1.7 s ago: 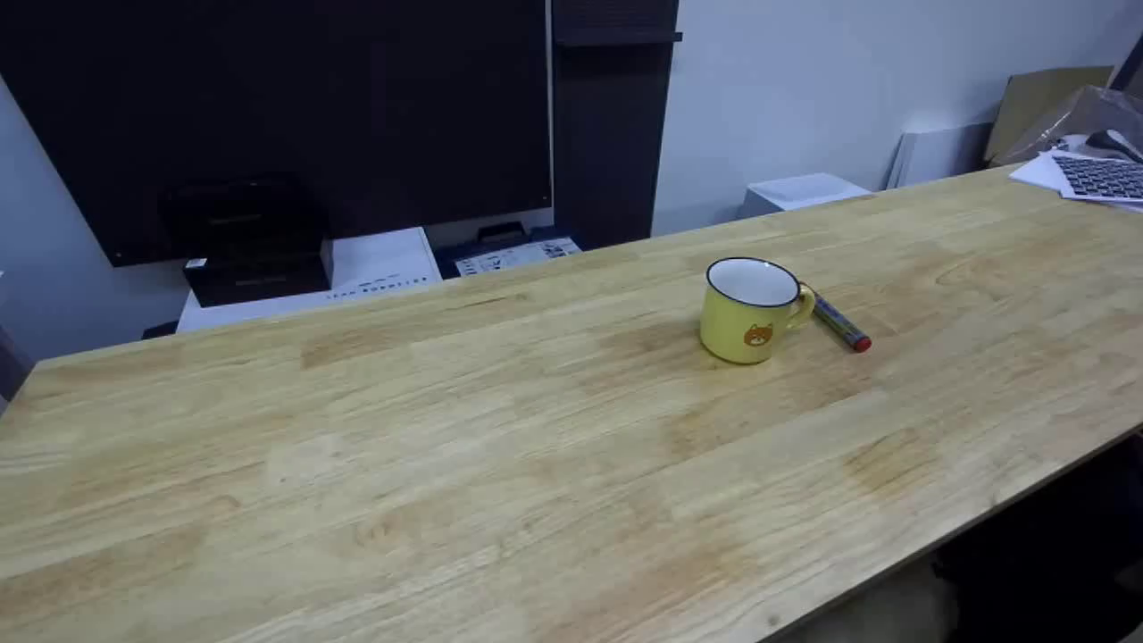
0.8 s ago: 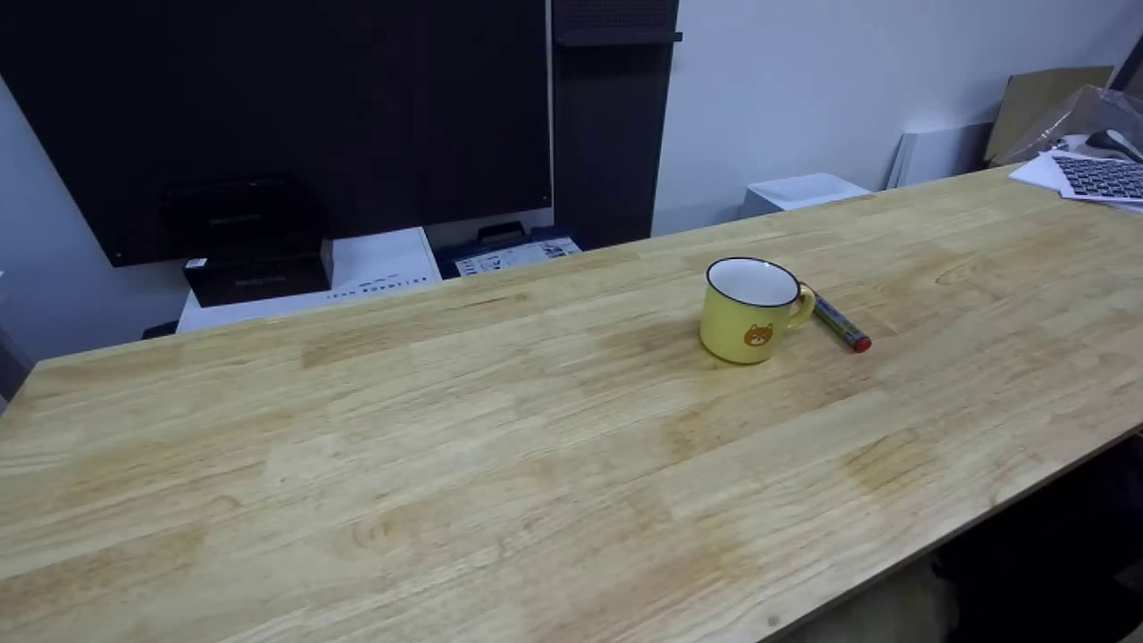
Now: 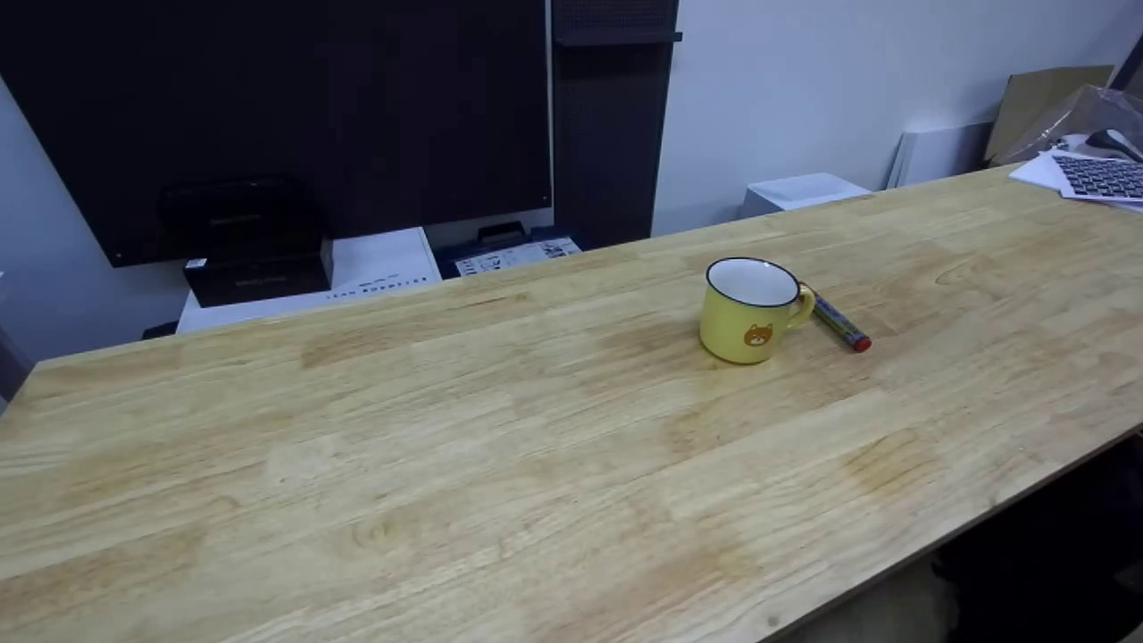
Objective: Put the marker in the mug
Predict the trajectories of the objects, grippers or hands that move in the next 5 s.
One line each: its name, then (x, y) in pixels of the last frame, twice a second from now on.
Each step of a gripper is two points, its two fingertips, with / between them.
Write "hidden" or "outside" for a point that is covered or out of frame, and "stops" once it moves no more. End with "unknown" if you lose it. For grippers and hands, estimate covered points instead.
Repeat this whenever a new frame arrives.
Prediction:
gripper: outside (973, 20)/(884, 21) (944, 88)/(864, 89) (904, 170)/(832, 174) (899, 194)/(829, 196) (878, 238)/(814, 240) (846, 267)/(784, 271) (845, 290)/(783, 295) (831, 297)/(789, 300) (818, 298)/(805, 299) (819, 297)/(806, 297)

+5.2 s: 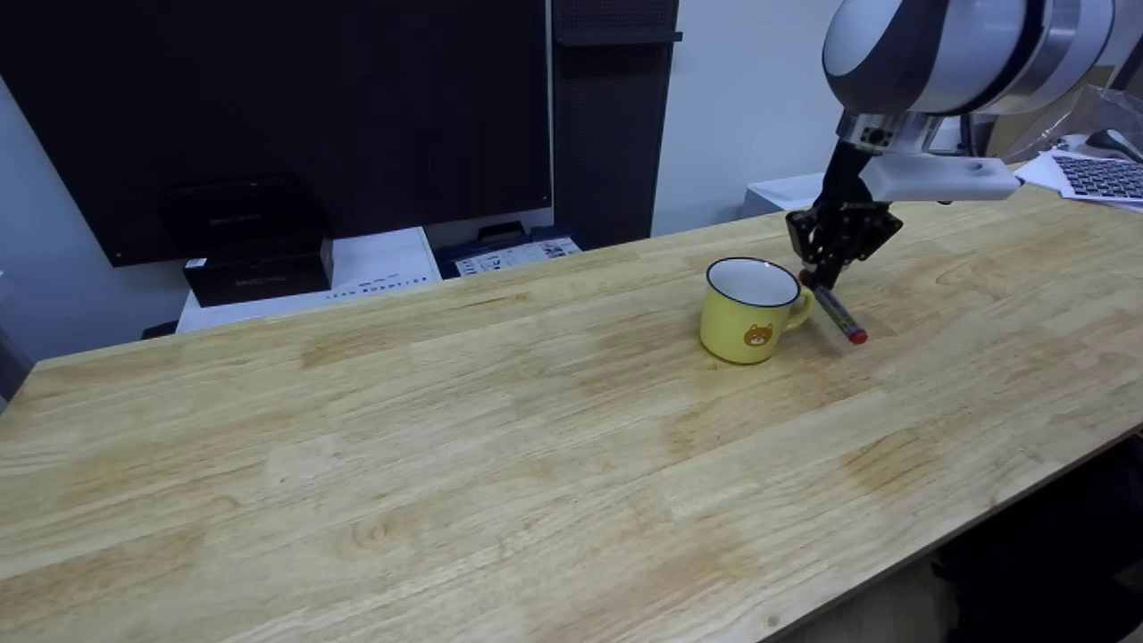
marker with red cap: (832, 305) (856, 239) (839, 155) (761, 147) (733, 179) (729, 195) (723, 221) (717, 247) (724, 253) (731, 239) (747, 237)
gripper: (824, 286)/(811, 287) (846, 218)/(831, 219) (837, 114)/(821, 117) (742, 125)/(727, 127) (727, 148)/(713, 151) (713, 167)/(699, 172) (679, 195)/(665, 199) (689, 220)/(675, 224) (711, 218)/(696, 223) (715, 197)/(700, 203) (725, 197)/(710, 204)

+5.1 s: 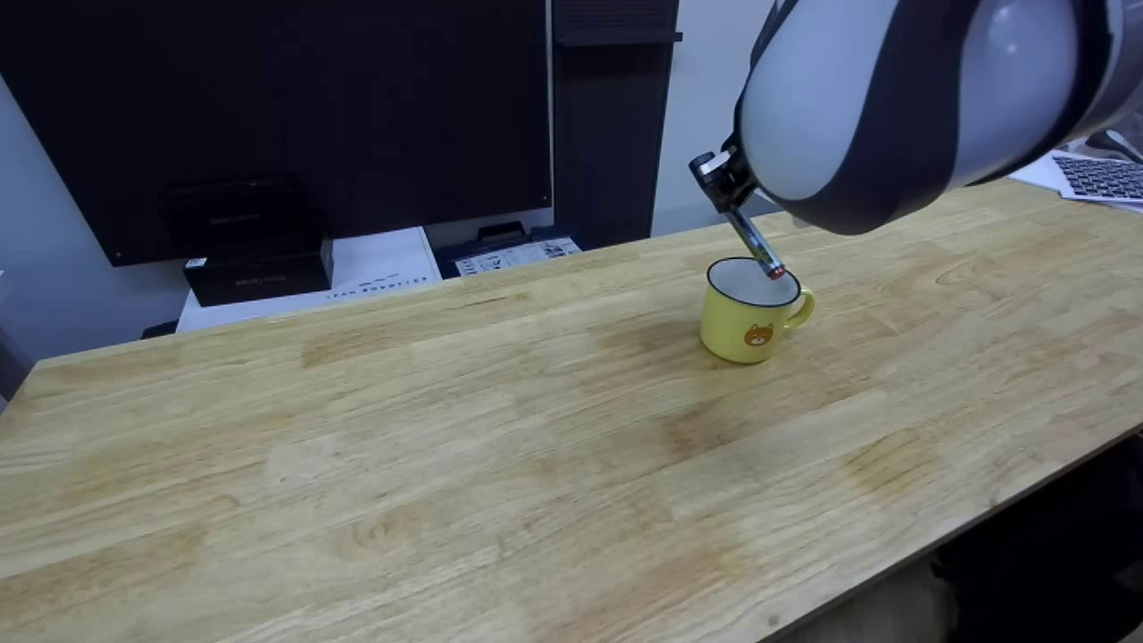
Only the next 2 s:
marker with red cap: (752, 238) (769, 247) (763, 251) (743, 254) (741, 286)
gripper: (733, 198)/(718, 204) (752, 212)/(738, 218) (746, 221)/(732, 227) (725, 215)/(711, 220) (733, 216)/(695, 229)

